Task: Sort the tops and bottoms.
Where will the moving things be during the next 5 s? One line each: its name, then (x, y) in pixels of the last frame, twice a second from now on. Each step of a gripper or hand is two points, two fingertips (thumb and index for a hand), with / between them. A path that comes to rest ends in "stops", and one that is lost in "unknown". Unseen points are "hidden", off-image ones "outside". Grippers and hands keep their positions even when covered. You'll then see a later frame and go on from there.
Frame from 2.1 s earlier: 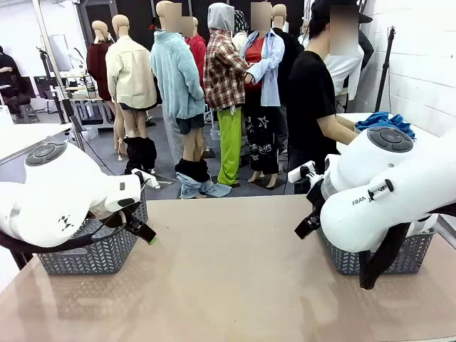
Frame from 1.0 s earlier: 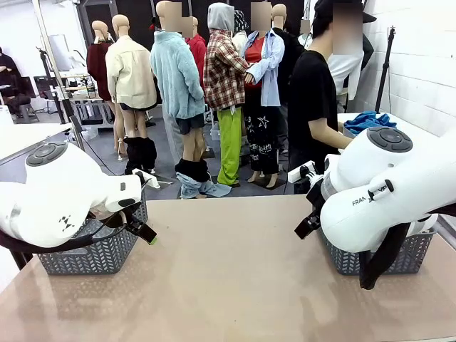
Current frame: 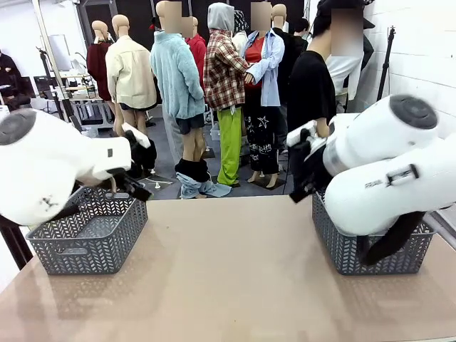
white perforated basket: hidden hidden (368, 139) (359, 139) (351, 139) (337, 141) (303, 147) (263, 157) (248, 172) (244, 187) (231, 192)
blue fleece garment: hidden hidden (368, 130) (359, 129) (351, 129) (337, 131) (299, 137) (258, 147) (242, 160) (237, 174) (223, 185)
blue polo shirt: hidden hidden (368, 126) (359, 124) (353, 125) (341, 127) (305, 132) (264, 142) (251, 155) (246, 169) (233, 181)
hand on the left: outside outside (377, 137)/(381, 143) (365, 135)/(368, 141) (352, 134)/(356, 140) (328, 135)/(331, 141) (278, 137)/(280, 145) (230, 140)/(228, 150) (217, 149)/(211, 159) (208, 164)/(203, 175) (190, 173)/(186, 184)
hand on the right: outside outside (345, 124)/(352, 128) outside (336, 119)/(343, 124) (329, 118)/(336, 124) (312, 125)/(318, 133) (296, 141)/(299, 152) (289, 154)/(287, 166) (287, 165)/(285, 177) (275, 170)/(274, 183)
robot's left gripper: (148, 196)/(126, 179) (89, 152)/(60, 136) (1, 163)/outside outside stops
robot's right gripper: (318, 180)/(293, 197) (394, 120)/(359, 130) outside outside outside stops

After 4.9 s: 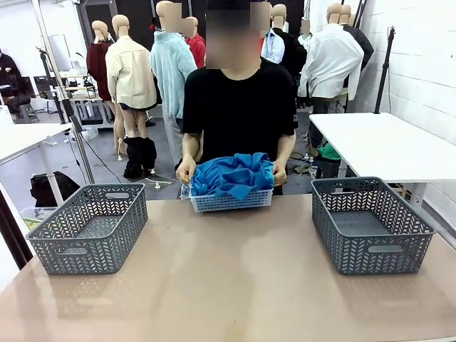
white perforated basket: (232, 194) (229, 186) (228, 205) (228, 214) (224, 173) (223, 155) (217, 155) (214, 158) (238, 152) (269, 145) (306, 131)
blue fleece garment: (224, 182) (220, 198) (215, 224) (213, 234) (213, 229) stops
turquoise garment: hidden (242, 188) (247, 217) (249, 232) stops
blue polo shirt: (233, 177) (234, 201) (237, 233) (239, 247) stops
hand on the left: (192, 171)/(188, 182) (181, 182)/(179, 194) (178, 203)/(175, 217) (180, 207)/(175, 226) (182, 183)/(181, 197) (182, 137)/(177, 154) (178, 138)/(173, 151) (176, 139)/(171, 152) (200, 137)/(201, 149) (231, 133)/(238, 144) (290, 124)/(309, 131)
hand on the right: (274, 168)/(273, 180) (276, 178)/(280, 192) (278, 200)/(283, 215) (279, 203)/(283, 221) (272, 176)/(275, 192) (271, 127)/(270, 145) (256, 132)/(261, 145) (250, 136)/(256, 147) (266, 130)/(273, 141) (287, 122)/(294, 133) (307, 110)/(325, 118)

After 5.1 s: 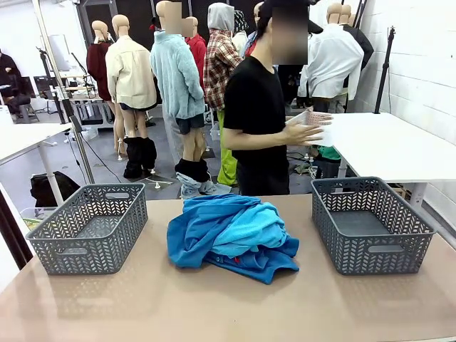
white perforated basket: (313, 128) (345, 126) (370, 130) (370, 142) stops
hand on the left: (302, 122)/(323, 128) (354, 117)/(376, 120) (387, 122)/(406, 129) (386, 138)/(403, 144) (352, 156)/(359, 162) (295, 181)/(290, 187) (243, 190)/(239, 195) (223, 192)/(219, 200) (217, 195)/(213, 203) (210, 197)/(207, 205) (202, 199)/(199, 207)
hand on the right: (311, 108)/(331, 115) (330, 108)/(347, 115) (353, 113)/(366, 118) (356, 124)/(369, 129) (348, 134)/(355, 139) (333, 149)/(333, 157) (310, 176)/(314, 181) (292, 187)/(296, 194) (294, 194)/(298, 201) (291, 195)/(294, 203) (280, 196)/(283, 204)

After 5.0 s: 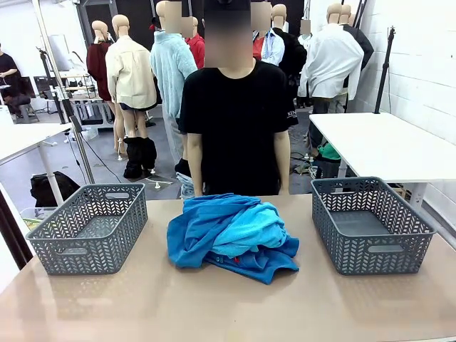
robot's left gripper: outside (17, 152)/outside (119, 170)/(105, 144) (127, 176)/(115, 151) (145, 194)/(135, 170) (182, 213)/(177, 191) (186, 227)/(182, 206) (185, 231)/(182, 211) (187, 235)/(185, 216) (191, 234)/(190, 222) (190, 229)/(190, 226)

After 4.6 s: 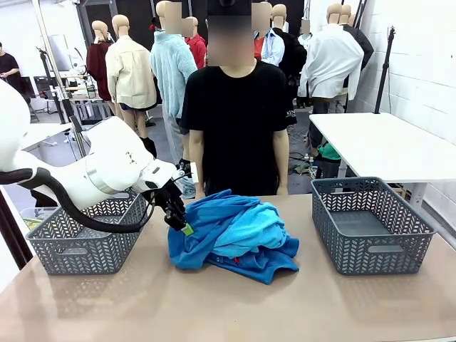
blue fleece garment: (213, 227) (213, 225) (214, 223) (214, 189) (213, 138) (215, 92) (222, 82) (230, 80) (234, 82) (230, 84) (237, 86)
turquoise garment: (250, 230) (250, 230) (249, 230) (241, 233) (239, 237) stops
blue polo shirt: (239, 247) (239, 247) (239, 247) (238, 243) (236, 237) stops
hand on the left: (204, 199)/(202, 207) (205, 199)/(203, 207) (205, 199)/(203, 207) outside outside (205, 198)/(202, 206) (206, 195)/(202, 200) (192, 177)/(183, 180) (135, 143)/(121, 151) (114, 161)/(100, 179) (112, 167)/(99, 186)
robot's left gripper: (191, 233)/(190, 223) (190, 228)/(190, 227) (191, 221)/(190, 220) (190, 166)/(190, 165) (197, 78)/(196, 76) outside outside outside stops

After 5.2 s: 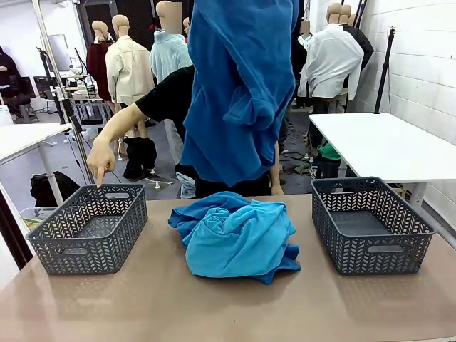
blue fleece garment: (239, 87) (239, 84) (232, 83) (149, 60) (67, 78) (65, 86) (69, 113) (64, 155) (76, 190) (85, 214) (85, 225)
hand on the left: (111, 170)/(98, 188) (116, 165)/(104, 183) (121, 160)/(108, 177) (123, 159)/(109, 175) (123, 158)/(109, 174) (124, 157)/(110, 174) (124, 158)/(111, 174) (125, 159)/(112, 174) stops
robot's left gripper: outside outside outside outside outside outside outside (29, 72)/(28, 72) (63, 140)/(62, 139) (65, 197)/(64, 196) (70, 214)/(69, 213)

